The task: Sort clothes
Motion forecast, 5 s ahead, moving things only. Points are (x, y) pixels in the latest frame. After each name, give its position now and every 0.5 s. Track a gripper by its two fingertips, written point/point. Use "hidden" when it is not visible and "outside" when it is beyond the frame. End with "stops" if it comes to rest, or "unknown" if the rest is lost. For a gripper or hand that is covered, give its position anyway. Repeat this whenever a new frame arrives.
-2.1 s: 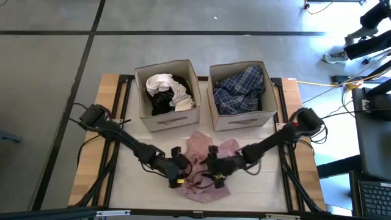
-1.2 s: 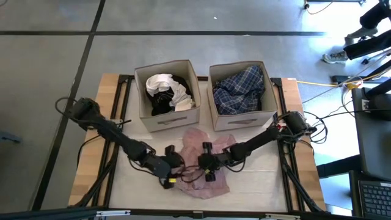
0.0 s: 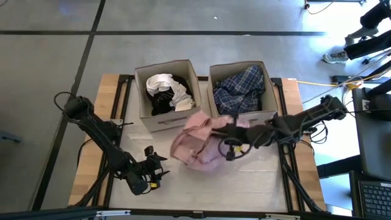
pink shirt: (205, 142) (210, 104) (228, 89) (237, 86) (238, 91) stops
robot's left gripper: (168, 160)/(170, 171) (168, 158)/(171, 169) (168, 158)/(171, 169) (168, 158)/(171, 169) (168, 158)/(171, 169) (169, 157)/(171, 168) (172, 157)/(173, 165) (179, 154)/(179, 158) (178, 157)/(178, 157) (165, 146)/(165, 146) (159, 127)/(159, 127)
robot's right gripper: (210, 132)/(210, 131) (221, 91)/(222, 89) (237, 62)/(238, 61) (236, 79)/(237, 78) (236, 94)/(237, 94) (234, 89)/(238, 86) (236, 89)/(242, 81) (228, 135)/(227, 125) (230, 149)/(229, 146) (233, 149)/(233, 149) (239, 143)/(239, 143)

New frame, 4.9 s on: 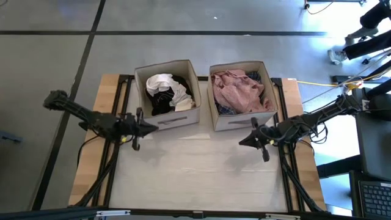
robot's left gripper: (159, 129)/(159, 129) (153, 142)/(153, 142) (158, 139)/(158, 139) (160, 130)/(160, 130) (160, 131)/(160, 131) (158, 134)/(158, 134) (154, 128)/(154, 128) stops
robot's right gripper: (239, 144)/(239, 143) (241, 142)/(241, 142) (241, 142)/(241, 142) (241, 143)/(241, 143) (240, 138)/(240, 138) (240, 135)/(240, 134) (242, 132)/(242, 132) stops

